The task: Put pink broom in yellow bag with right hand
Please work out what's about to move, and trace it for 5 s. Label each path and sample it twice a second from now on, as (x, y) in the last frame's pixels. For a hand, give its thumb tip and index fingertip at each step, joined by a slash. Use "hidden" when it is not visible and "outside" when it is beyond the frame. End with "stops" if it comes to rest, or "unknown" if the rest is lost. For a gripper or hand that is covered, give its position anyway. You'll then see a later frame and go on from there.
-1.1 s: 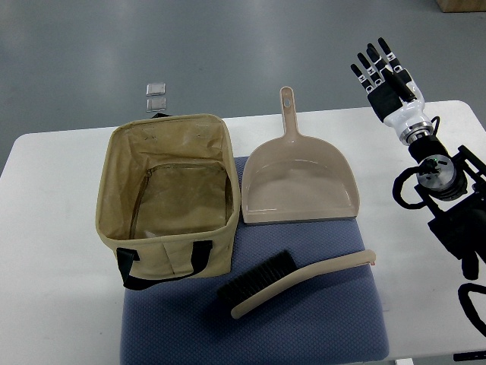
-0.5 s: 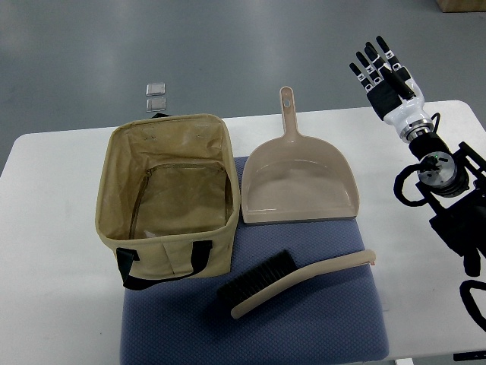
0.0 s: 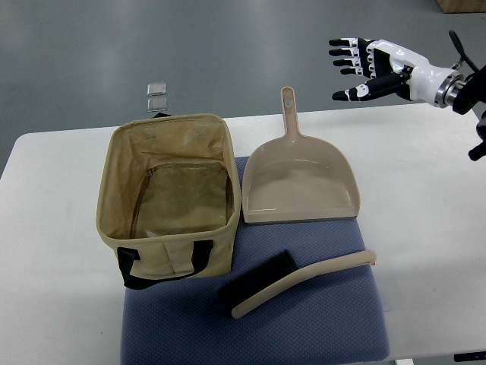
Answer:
pink hand broom with black bristles: (290, 281) (290, 281) (290, 281) (290, 281) (291, 283) (293, 285) (299, 268) (305, 221) (302, 155) (272, 122) (214, 150)
black and white robot hand: (333, 97)/(330, 43) (376, 197)/(336, 141) (346, 252)/(306, 199) (339, 281)/(302, 237) (338, 280)/(312, 251) (337, 270)/(323, 256) (341, 249)/(327, 238) (350, 202)/(336, 191) (355, 137)/(340, 125) (325, 102)/(310, 89) (258, 122)/(244, 113)

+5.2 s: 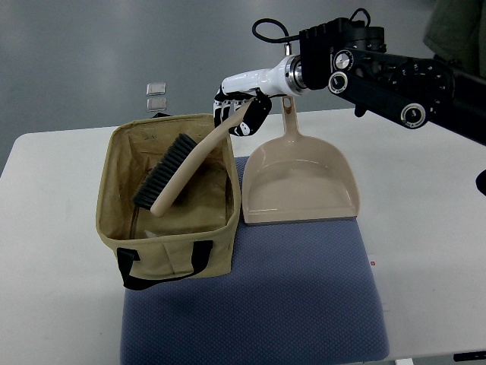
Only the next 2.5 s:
pink hand broom with black bristles: (190, 161) (181, 174) (177, 178) (173, 181) stops
black and white robot hand: (231, 131)/(216, 122) (221, 142)/(207, 134) (240, 113)/(217, 81) (267, 74)/(231, 12) (324, 48)/(311, 14) (380, 23)/(391, 17)

